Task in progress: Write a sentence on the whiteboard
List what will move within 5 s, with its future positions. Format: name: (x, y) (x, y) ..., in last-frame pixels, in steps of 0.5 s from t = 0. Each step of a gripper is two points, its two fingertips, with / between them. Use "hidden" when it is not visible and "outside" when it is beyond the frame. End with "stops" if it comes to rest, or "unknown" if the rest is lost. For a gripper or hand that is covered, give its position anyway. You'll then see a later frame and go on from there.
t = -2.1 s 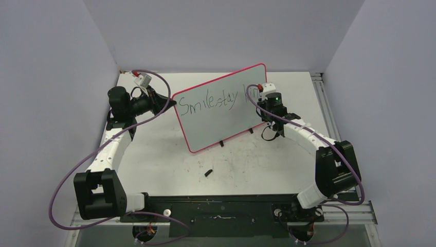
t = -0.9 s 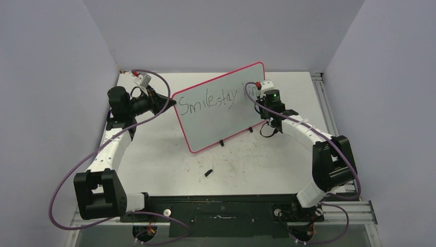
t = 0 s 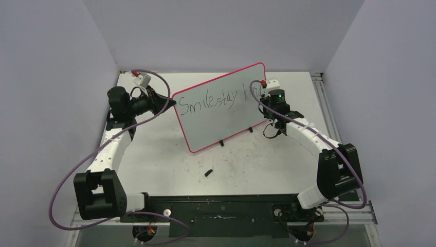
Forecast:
white marker pen: (262, 96) (262, 97) (262, 98) (270, 91) (264, 96) (254, 102) (234, 119) (223, 134) (220, 137) (219, 137) (218, 130)
robot's left gripper: (175, 100)/(175, 101) (174, 100)/(175, 101) (174, 100)/(175, 101) (174, 100)/(175, 101) (171, 100)/(177, 104) (160, 102)/(172, 107) (164, 113)/(178, 121) (205, 138)/(213, 146) (212, 125)/(217, 129) (217, 126)/(219, 128) (219, 126)/(220, 126)
robot's right gripper: (266, 109)/(269, 108) (266, 110)/(269, 109) (265, 111)/(268, 111) (275, 99)/(278, 99) (261, 103)/(264, 102) (256, 103)/(259, 102) (227, 128)/(229, 126) (219, 139)/(220, 137) stops

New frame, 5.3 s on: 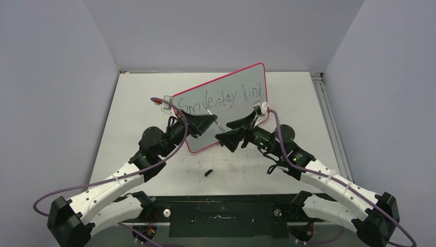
white marker pen: (217, 122) (210, 118) (203, 113) (200, 114) (200, 114) (206, 114) (221, 115) (232, 122) (244, 129) (250, 132) (251, 132)
robot's left gripper: (215, 115)/(216, 115) (200, 106)/(200, 106) (200, 106)/(201, 106) (195, 107)/(196, 107) (195, 107)/(196, 107) (196, 108)/(197, 108) (200, 125)/(212, 129) (209, 165)/(220, 172) (205, 169)/(214, 174) (206, 172)/(212, 175) (208, 172)/(211, 174)
robot's right gripper: (216, 135)/(226, 124) (220, 122)/(223, 116) (210, 116)/(211, 112) (203, 115)/(205, 113) (202, 117)/(203, 115) (203, 116)/(203, 116) (229, 113)/(231, 112) (245, 128)/(248, 127) (247, 134)/(250, 132) stops

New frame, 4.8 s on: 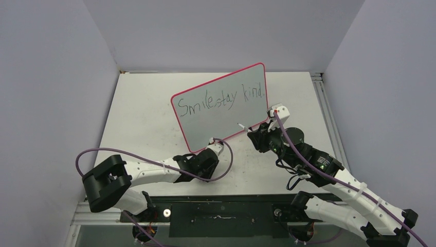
white marker pen: (251, 132) (251, 132) (247, 130) (244, 135) (233, 151) (231, 155) (230, 156) (230, 157) (229, 158) stops
black marker cap: hidden hidden hidden (211, 156) (213, 160) (215, 161) (215, 162) (215, 162) stops
robot's left gripper: (207, 172)/(211, 174) (210, 172)/(212, 173) (211, 148)/(212, 149) (210, 158)/(210, 159) (212, 161)/(213, 163) (213, 161)/(213, 163) stops
robot's right gripper: (249, 133)/(252, 132) (249, 133)/(252, 132) (245, 127)/(248, 126) (243, 136)/(244, 135) (237, 151)/(238, 150) (235, 155)/(236, 153) (235, 156)/(236, 154) (235, 156)/(236, 155) (234, 157)/(235, 156) stops

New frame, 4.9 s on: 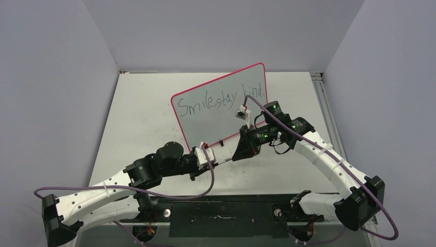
white marker pen: (228, 160) (223, 164) (219, 166) (219, 167) (219, 168) (219, 168) (219, 169) (218, 170) (220, 167) (235, 159) (236, 161)
black marker cap: (215, 165) (215, 166) (211, 169) (210, 170) (210, 171) (210, 171) (210, 171) (210, 172) (212, 170) (225, 159) (227, 154)
robot's left gripper: (214, 164)/(214, 166) (214, 165)/(214, 167) (210, 168)/(211, 170) (210, 170)/(210, 171) (210, 170)/(210, 172) (210, 170)/(210, 172) (210, 171)/(210, 173) (210, 172)/(210, 174) (210, 154)/(216, 170) (174, 126)/(192, 137) (136, 124)/(158, 121)
robot's right gripper: (233, 159)/(233, 158) (227, 162)/(228, 161) (223, 165)/(224, 164) (222, 166)/(222, 165) (221, 167)/(222, 166) (221, 167)/(222, 166) (221, 168)/(222, 167) (220, 169)/(221, 168) (221, 165)/(223, 164) (235, 160)/(237, 159) (238, 160)/(250, 158)

